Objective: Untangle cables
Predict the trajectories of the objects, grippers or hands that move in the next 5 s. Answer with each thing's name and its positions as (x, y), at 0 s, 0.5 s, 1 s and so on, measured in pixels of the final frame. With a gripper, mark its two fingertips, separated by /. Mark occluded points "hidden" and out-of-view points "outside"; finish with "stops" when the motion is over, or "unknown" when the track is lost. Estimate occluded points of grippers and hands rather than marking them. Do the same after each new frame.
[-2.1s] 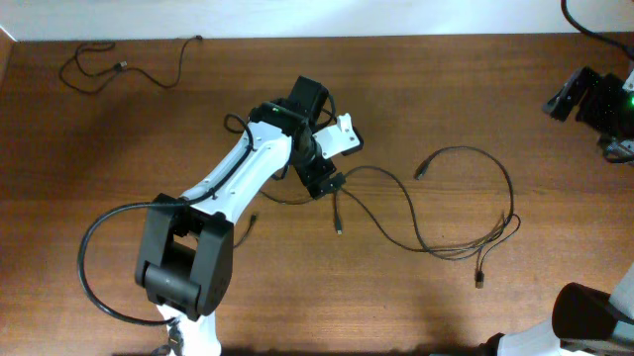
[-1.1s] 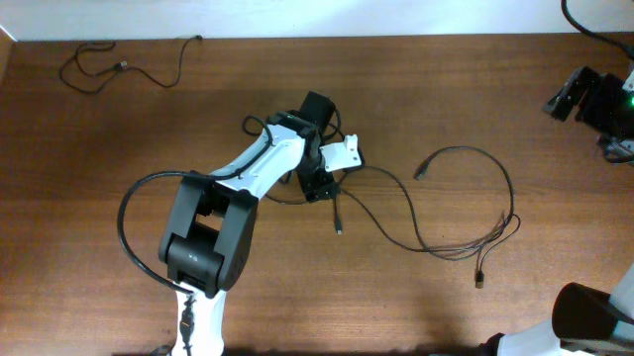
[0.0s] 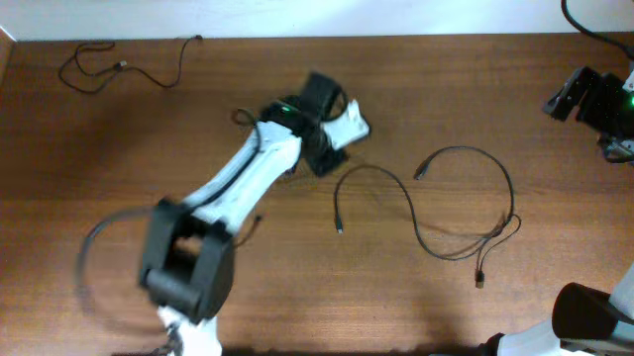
long thin black cable: (381, 208) (388, 143) (352, 114) (334, 173) (312, 161) (254, 123) (242, 126) (248, 138) (249, 170) (249, 166) (234, 126)
shorter dark grey cable: (435, 200) (406, 185) (349, 166) (332, 204) (329, 209) (313, 202) (311, 201) (312, 201) (310, 202) (308, 195) (382, 145)
robot's left gripper: (334, 158)/(334, 158) (338, 56)/(338, 56) outside (323, 49)/(323, 49) (278, 49)/(278, 49) (169, 28)/(169, 28) (177, 46)/(177, 46) (198, 60)/(198, 60) (190, 109)/(190, 109) (191, 108)/(191, 108) (117, 101)/(117, 101)
robot's right gripper: (546, 108)/(597, 140) (546, 108)/(597, 140) (546, 108)/(597, 140) (546, 108)/(597, 140) (492, 108)/(535, 132) (324, 203)/(363, 181) (305, 177)/(343, 151) (321, 172)/(358, 144) (322, 165)/(353, 141) (314, 152)/(314, 151) (423, 109)/(423, 109)

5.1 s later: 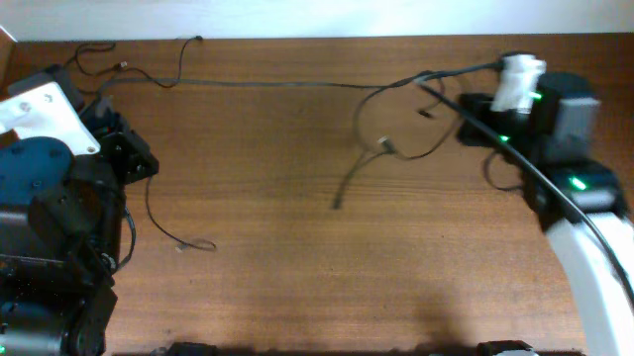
long thin black cable: (230, 117) (243, 140) (206, 150) (212, 112) (257, 124) (235, 70) (190, 93) (142, 115) (141, 143) (140, 155) (132, 158)
shorter dark grey cable: (401, 133) (500, 143) (498, 173) (476, 191) (465, 200) (480, 208) stops
robot's left gripper: (105, 105)/(105, 105) (57, 127)/(57, 127) (43, 117)/(43, 117) (181, 14)/(181, 14) outside outside outside (22, 42)/(22, 42) outside/(24, 114) (26, 149)/(74, 135) outside/(34, 184)
robot's right gripper: (467, 98)/(467, 98) (608, 143)/(609, 144) (621, 162)/(621, 163) (559, 155)/(559, 155) (486, 145)/(522, 170) stops

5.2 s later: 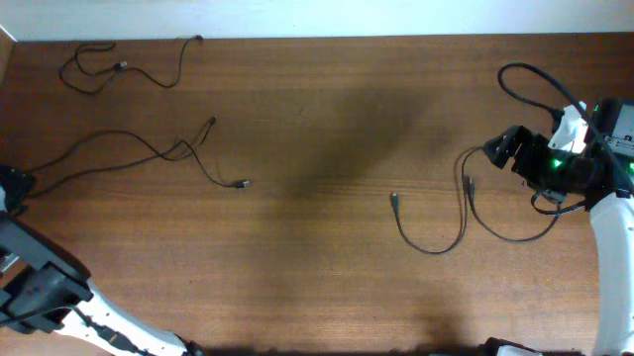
long thin black cable: (129, 159) (127, 158) (127, 156) (125, 155) (124, 153) (122, 151) (121, 150) (120, 148) stops
robot's left gripper: outside/(20, 191) (28, 212)/(40, 195) (23, 192)/(25, 190) (32, 136)/(39, 127) (68, 129)/(96, 98) (165, 154)/(201, 129) (164, 165)/(191, 140) (163, 146)/(180, 130) (110, 124)/(145, 95) (33, 169)/(34, 167) (51, 179)/(51, 179)

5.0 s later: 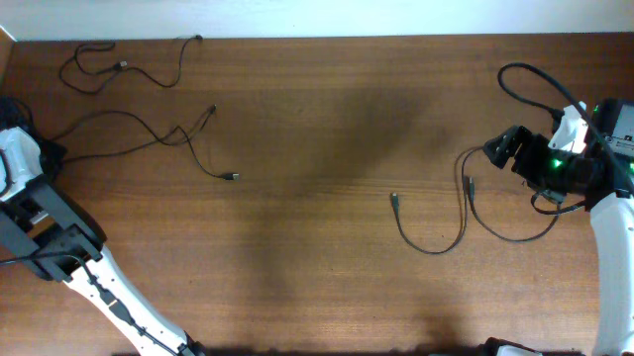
shorter dark grey cable: (480, 208) (480, 208) (480, 208) (480, 208) (480, 208) (480, 208) (480, 208) (480, 208) (480, 208) (476, 197) (450, 173)
robot's left gripper: (51, 179)/(51, 179) (51, 147)/(51, 147) (43, 166)/(54, 147) (118, 75)/(144, 42) (251, 133)/(298, 124) (253, 152)/(304, 150) (199, 132)/(262, 127) (203, 148)/(262, 145) (205, 149)/(263, 146) (205, 148)/(263, 145) (245, 131)/(298, 121)
robot's right gripper: (486, 148)/(523, 173) (486, 148)/(523, 173) (486, 148)/(523, 173) (486, 148)/(523, 173) (486, 146)/(523, 171) (495, 170)/(535, 200) (478, 164)/(512, 190) (472, 143)/(489, 159) (467, 148)/(483, 163) (465, 160)/(465, 160) (428, 96)/(428, 96)

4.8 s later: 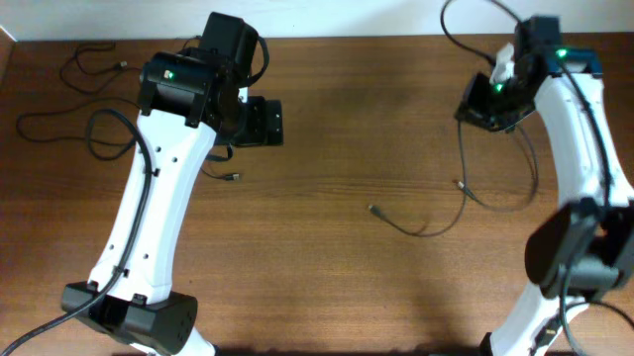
shorter dark grey cable: (471, 181) (420, 160) (373, 167) (329, 173) (320, 176) (323, 176) (308, 175) (278, 166) (222, 169) (154, 181) (109, 195)
robot's left gripper: (217, 138)/(274, 133) (261, 118)/(293, 90) (299, 118)/(303, 68) (300, 115)/(301, 72) (300, 109)/(301, 81) (300, 103)/(301, 86) (293, 98)/(293, 98) (260, 124)/(260, 124) (179, 137)/(179, 137) (99, 161)/(99, 161) (11, 177)/(15, 173)
robot's right gripper: (454, 114)/(455, 114) (423, 114)/(424, 114) (360, 138)/(360, 138) (303, 131)/(303, 131) (305, 132)/(305, 131) (305, 132)/(305, 131) (300, 144)/(320, 132) (315, 147)/(364, 131) (361, 130)/(421, 116) (395, 118)/(460, 107) (395, 118)/(461, 107)

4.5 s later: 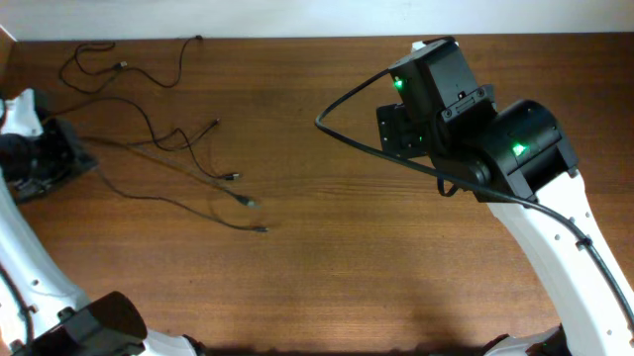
shorter dark grey cable: (154, 181) (109, 195) (89, 196) (87, 191) (88, 190) (89, 189) (89, 189) (85, 196) (76, 214) stops
robot's left gripper: (99, 161)/(99, 161) (11, 177)/(15, 173) outside/(14, 166) (20, 197)/(42, 182) (2, 180)/(26, 164) outside/(16, 157) (27, 184)/(56, 168) (24, 198)/(26, 197) outside outside outside

